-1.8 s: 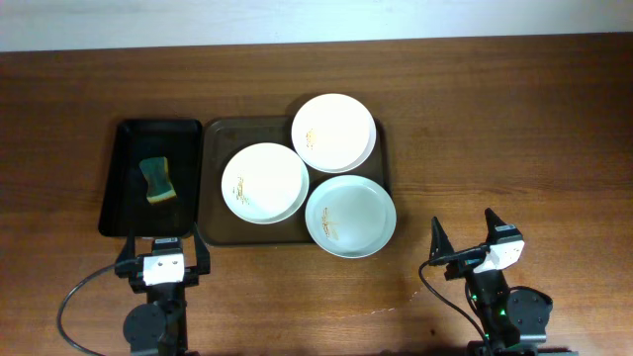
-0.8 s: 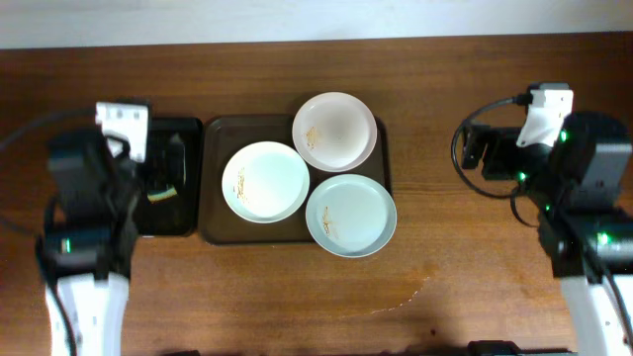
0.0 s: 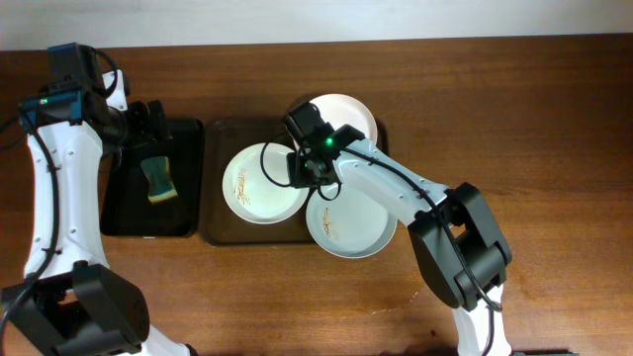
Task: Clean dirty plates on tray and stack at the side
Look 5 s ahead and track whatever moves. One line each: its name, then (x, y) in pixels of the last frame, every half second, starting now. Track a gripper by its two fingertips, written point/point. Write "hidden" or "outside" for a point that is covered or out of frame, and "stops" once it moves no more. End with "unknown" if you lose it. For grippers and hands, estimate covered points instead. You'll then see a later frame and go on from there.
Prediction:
white plate: (265, 183) (253, 182) (254, 179) (256, 174) (257, 169) (257, 175) (256, 177) (274, 143) (367, 153) (461, 163) (480, 165)
green and yellow sponge: (157, 180) (157, 180) (188, 160) (218, 151) (240, 159) (228, 166) (195, 118) (174, 138) stops
robot's left gripper: (118, 144)/(166, 129) (132, 162)/(176, 148) (163, 180)/(163, 180) (241, 179)/(241, 179) (235, 180)/(235, 180) (243, 184)/(243, 184) (198, 118)/(198, 118) (173, 137)/(173, 137) stops
robot's right gripper: (293, 175)/(306, 174) (292, 178)/(292, 178) (291, 177)/(292, 177) (296, 175)/(297, 175) (295, 176)/(295, 176) (295, 176)/(295, 176) (295, 177)/(295, 177) (299, 136)/(300, 136) (402, 92)/(403, 92) (510, 178)/(527, 190) (380, 215)/(401, 219)

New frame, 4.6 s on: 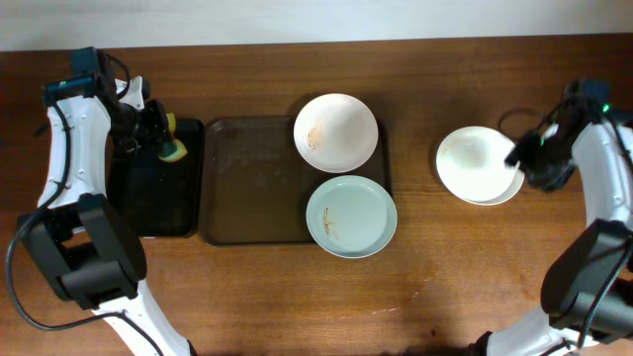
pale blue plate: (350, 216) (347, 216) (333, 213) (333, 213) (261, 191) (259, 184) (256, 182) (254, 182) (257, 179) (266, 158) (306, 148)
green and yellow sponge: (171, 139) (171, 139) (171, 139) (171, 139) (173, 139) (244, 163) (256, 174) (258, 184) (220, 178) (175, 138) (173, 139)
robot's left gripper: (170, 138)/(170, 138) (170, 138)/(170, 138) (170, 138)/(170, 138) (170, 137)/(170, 137) (172, 137)/(172, 137) (245, 159)/(245, 159) (222, 188)/(222, 188) (254, 165)/(254, 165) (236, 145)/(236, 145) (175, 131)/(175, 131) (171, 132)/(171, 132)
robot's right gripper: (506, 166)/(526, 181) (382, 215)/(399, 218) (337, 195)/(337, 195) (367, 213)/(379, 215) (303, 186)/(315, 188) (298, 186)/(299, 186) (293, 189)/(293, 189) (295, 185)/(295, 185) (295, 186)/(296, 186) (308, 145)/(308, 145) (329, 116)/(329, 116)

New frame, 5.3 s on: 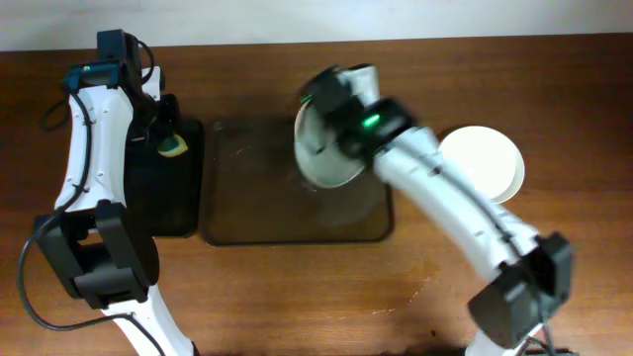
pale blue plate: (330, 141) (451, 160) (476, 163) stops
pinkish white plate: (336, 130) (336, 130) (335, 134) (318, 151) (289, 164) (281, 164) (278, 168) (277, 170) (277, 171) (291, 155) (348, 146)
green and yellow sponge: (171, 139) (171, 139) (171, 139) (177, 137) (212, 133) (250, 150) (265, 174) (258, 176) (261, 176) (220, 146) (179, 126)
robot's left gripper: (171, 132)/(171, 132) (171, 132)/(171, 132) (171, 132)/(171, 132) (171, 132)/(171, 132) (224, 124)/(224, 124) (255, 152)/(255, 152) (250, 175)/(250, 175) (285, 155)/(285, 155) (267, 188)/(267, 188) (208, 113)/(208, 113) (178, 125)/(178, 125)
robot's right gripper: (373, 122)/(374, 122) (503, 169)/(525, 184) (350, 135)/(369, 143) (313, 197)/(324, 199) (317, 161)/(333, 163) (314, 170)/(315, 170) (313, 171)/(314, 171) (313, 172)/(313, 172) (313, 172)/(313, 172) (314, 171)/(314, 171) (341, 124)/(342, 124)

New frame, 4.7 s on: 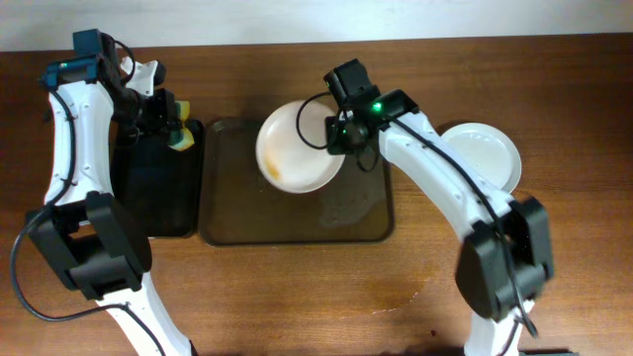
pinkish white plate: (301, 146) (380, 146) (460, 145) (474, 151) (471, 159) stops
green and yellow sponge: (180, 127) (179, 126) (177, 126) (173, 146) (169, 171) (168, 176) stops
robot's left gripper: (181, 125)/(181, 125) (178, 125)/(178, 125) (177, 124)/(177, 124) (144, 146)/(144, 146) (118, 170)/(164, 156) (51, 87)/(112, 69) (51, 88)/(113, 70) (51, 88)/(113, 70) (52, 88)/(113, 70) (72, 115)/(138, 102) (146, 236)/(196, 227)
robot's right gripper: (340, 141)/(340, 141) (346, 118)/(346, 118) (514, 134)/(514, 134) (480, 159)/(513, 184) (522, 86)/(571, 113) (586, 166)/outside (493, 177)/(550, 181) (441, 215)/(488, 213) stops

